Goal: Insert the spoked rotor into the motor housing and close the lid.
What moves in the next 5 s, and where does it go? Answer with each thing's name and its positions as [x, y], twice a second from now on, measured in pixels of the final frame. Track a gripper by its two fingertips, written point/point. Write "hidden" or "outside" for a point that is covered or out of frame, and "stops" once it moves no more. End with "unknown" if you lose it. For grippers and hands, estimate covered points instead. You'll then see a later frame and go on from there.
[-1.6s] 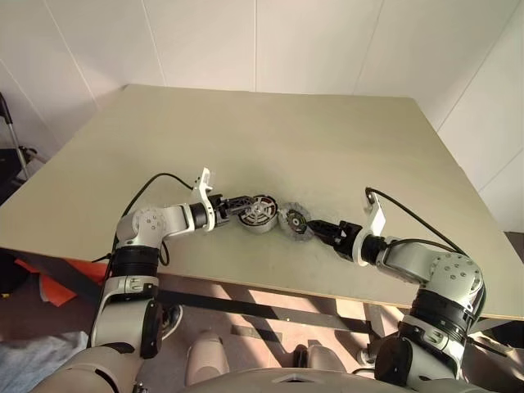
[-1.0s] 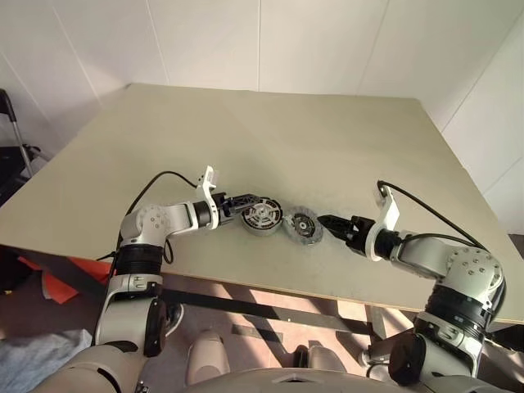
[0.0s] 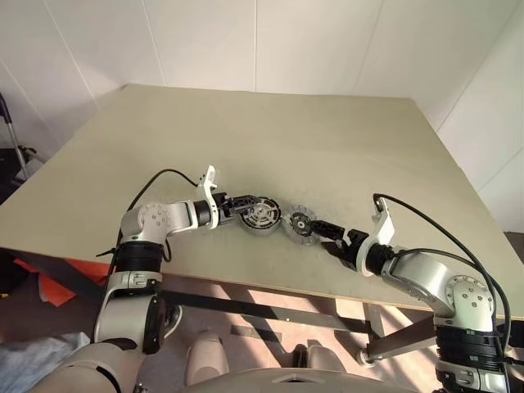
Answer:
round gray motor lid: [300, 224] [300, 216] [296, 205] [269, 196] [263, 204] [264, 205] [263, 205] [263, 205] [263, 205] [268, 205] [269, 211]
left gripper: [260, 200]/[253, 206] [260, 198]/[252, 206] [254, 193]/[247, 200] [224, 172]/[221, 175] [221, 171]/[218, 176] [230, 177]/[227, 181] [231, 181]/[227, 186] [232, 183]/[229, 187] stops
right gripper: [308, 225]/[321, 243] [300, 208]/[313, 229] [292, 185]/[306, 210] [258, 162]/[273, 181] [253, 180]/[271, 185] [248, 204]/[271, 189] [242, 207]/[265, 189] [245, 207]/[268, 190] [248, 208]/[270, 191] [255, 205]/[276, 190] [256, 214]/[275, 196]

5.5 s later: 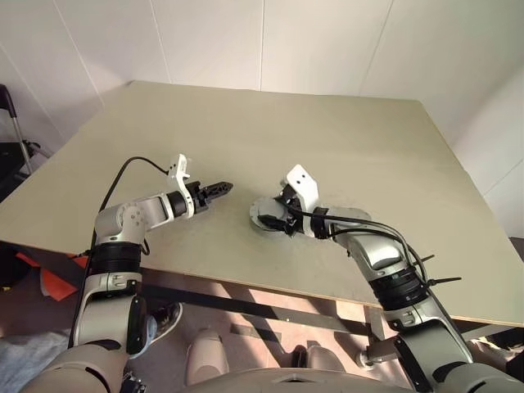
round gray motor housing: [269, 219] [269, 219] [270, 219] [271, 219] [271, 219] [271, 219] [264, 216] [263, 218] [266, 210] [261, 183] [255, 156]
round gray motor lid: [269, 214] [270, 214] [270, 214] [272, 214] [272, 214] [272, 214] [265, 211] [263, 214] [268, 205] [262, 178] [255, 151]
left gripper: [233, 184]/[230, 189] [242, 188]/[238, 193] [263, 200]/[259, 205] [261, 203]/[257, 209] [261, 203]/[257, 209] [262, 202]/[257, 208] [253, 201]/[249, 208] [249, 201]/[246, 205] [239, 191]/[236, 195] [242, 176]/[241, 187] [244, 160]/[246, 180]
right gripper: [257, 216]/[274, 198] [258, 218]/[275, 199] [257, 218]/[276, 199] [259, 216]/[279, 197] [274, 211]/[288, 200] [292, 213]/[296, 218] [260, 204]/[269, 213] [257, 209]/[265, 216] [263, 198]/[269, 210] [259, 170]/[267, 185] [255, 142]/[264, 160]

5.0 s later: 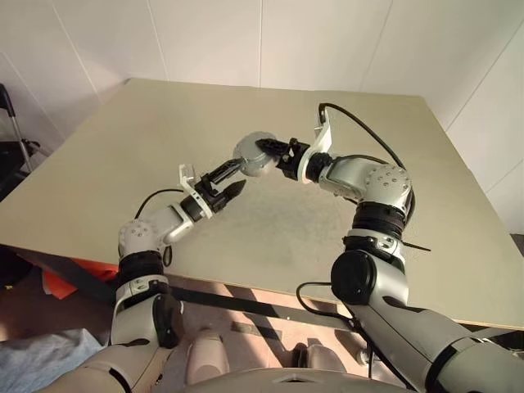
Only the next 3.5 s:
round gray motor housing: [255, 156] [252, 158] [252, 162] [245, 165] [211, 173] [178, 183] [175, 186] hidden
round gray motor lid: [255, 151] [252, 153] [252, 157] [245, 160] [211, 169] [178, 179] [174, 181] hidden
left gripper: [244, 160]/[246, 180] [242, 156]/[246, 176] [240, 154]/[243, 174] [234, 155]/[236, 175] [198, 164]/[201, 181] [158, 170]/[159, 188] [140, 167]/[130, 181] [224, 193]/[192, 177]
right gripper: [255, 142]/[264, 160] [250, 143]/[260, 162] [247, 144]/[259, 164] [246, 140]/[265, 164] [257, 139]/[275, 157] [256, 147]/[274, 164] [268, 168]/[288, 178] [314, 196]/[337, 180]

